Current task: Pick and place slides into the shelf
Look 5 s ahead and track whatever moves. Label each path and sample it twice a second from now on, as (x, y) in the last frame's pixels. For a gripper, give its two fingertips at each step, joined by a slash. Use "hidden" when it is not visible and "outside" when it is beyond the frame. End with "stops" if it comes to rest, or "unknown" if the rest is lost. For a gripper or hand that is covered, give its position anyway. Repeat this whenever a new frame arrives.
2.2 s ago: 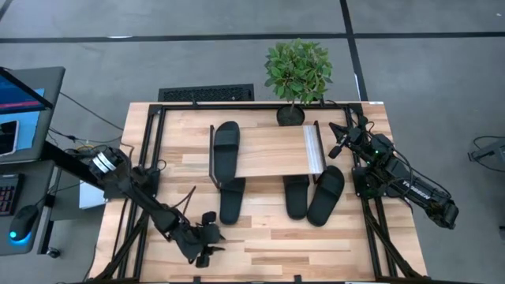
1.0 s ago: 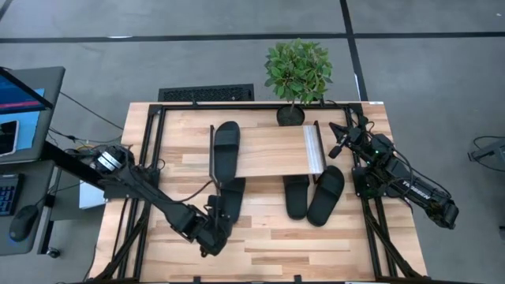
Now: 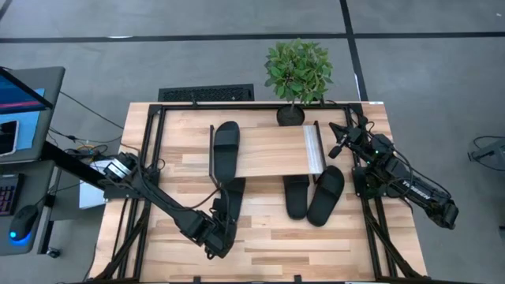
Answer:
black slide sandal: (232, 195) (232, 195) (231, 195) (231, 195) (231, 195) (230, 196) (230, 198) (229, 203) (229, 209) (229, 214) (229, 219)
robot's left gripper: (229, 221)/(227, 228) (230, 219)/(229, 226) (230, 222)/(229, 229) (231, 222)/(230, 229) (229, 222)/(228, 226) (228, 224)/(228, 224) (228, 225)/(228, 225) (228, 228)/(228, 228) (226, 233)/(226, 233) (228, 237)/(228, 237) (227, 241)/(227, 241)

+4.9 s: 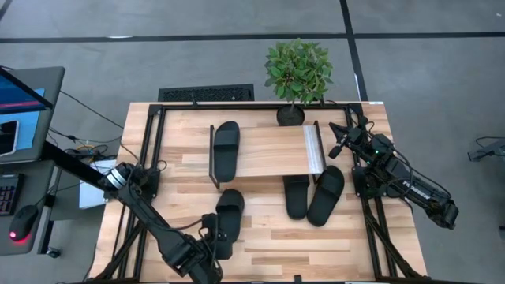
black slide sandal: (229, 219) (230, 220) (231, 221) (236, 225) (241, 219) (247, 209) (252, 197) (255, 173) (255, 161) (253, 157) (250, 152)
robot's left gripper: (227, 240)/(227, 240) (226, 243)/(226, 243) (226, 246)/(226, 246) (226, 253)/(226, 253) (229, 251)/(229, 251) (230, 243)/(230, 243) (240, 228)/(240, 228) (247, 203)/(247, 203) (251, 181)/(251, 181) (250, 168)/(250, 168) (248, 167)/(248, 167)

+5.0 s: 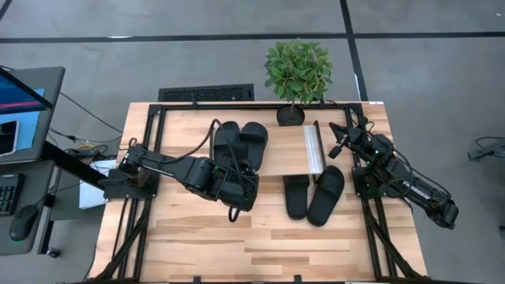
robot's left gripper: (248, 167)/(248, 167) (249, 168)/(249, 168) (249, 166)/(249, 166) (250, 167)/(250, 167) (245, 169)/(245, 169) (245, 173)/(245, 173) (244, 176)/(244, 176) (246, 175)/(246, 176) (246, 170)/(245, 177) (236, 163)/(236, 173) (228, 136)/(228, 147)

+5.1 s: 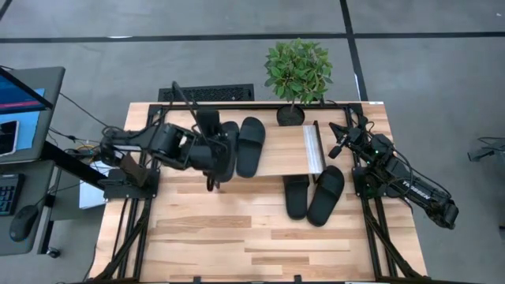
robot's left gripper: (226, 132)/(226, 142) (198, 90)/(201, 101) (189, 103)/(192, 114) (198, 131)/(198, 142) (198, 132)/(198, 142) (206, 151)/(205, 160) (192, 152)/(192, 161) (192, 150)/(192, 158) (193, 160)/(192, 169) stops
robot's right gripper: (329, 123)/(329, 123) (329, 123)/(329, 123) (329, 123)/(329, 123) (329, 123)/(329, 123) (329, 123)/(329, 123) (329, 123)/(329, 123) (329, 123)/(329, 123) (330, 123)/(330, 123) (336, 117)/(336, 117) (328, 124)/(328, 124) (287, 129)/(287, 129)

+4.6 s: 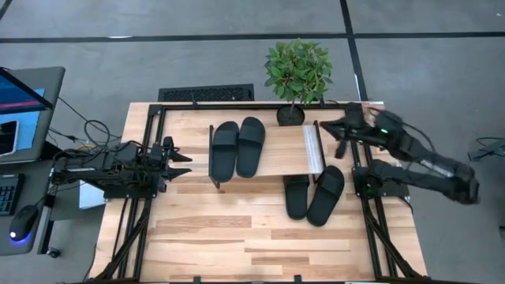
robot's left gripper: (193, 161)/(192, 169) (193, 162)/(192, 170) (193, 162)/(192, 171) (193, 162)/(192, 171) (193, 161)/(192, 169) (193, 161)/(192, 169) (193, 161)/(192, 169) (193, 161)/(192, 170) (193, 161)/(192, 170) (192, 168)/(191, 176) (190, 174)/(187, 183)
robot's right gripper: (318, 124)/(318, 124) (283, 130)/(283, 130) (276, 130)/(276, 130) (272, 134)/(272, 134) (270, 134)/(270, 134) (265, 135)/(265, 135) (263, 134)/(263, 134) (267, 127)/(267, 127) (273, 124)/(273, 124) (314, 139)/(314, 139) (314, 168)/(314, 168)

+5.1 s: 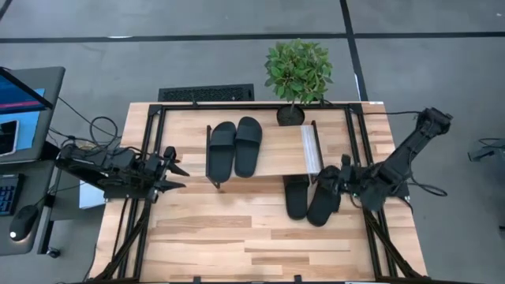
black slide sandal: (296, 190) (296, 190) (296, 190) (296, 190) (296, 190) (296, 190) (297, 191) (297, 192) (295, 198) (294, 206) (293, 215)
robot's right gripper: (314, 177)/(314, 177) (305, 183)/(305, 183) (293, 215)/(293, 215) (289, 224)/(289, 221) (295, 230)/(294, 218) (299, 228)/(298, 219) (295, 224)/(294, 216) (296, 222)/(296, 222) (296, 226)/(296, 226) (301, 228)/(301, 228) (301, 239)/(301, 238)

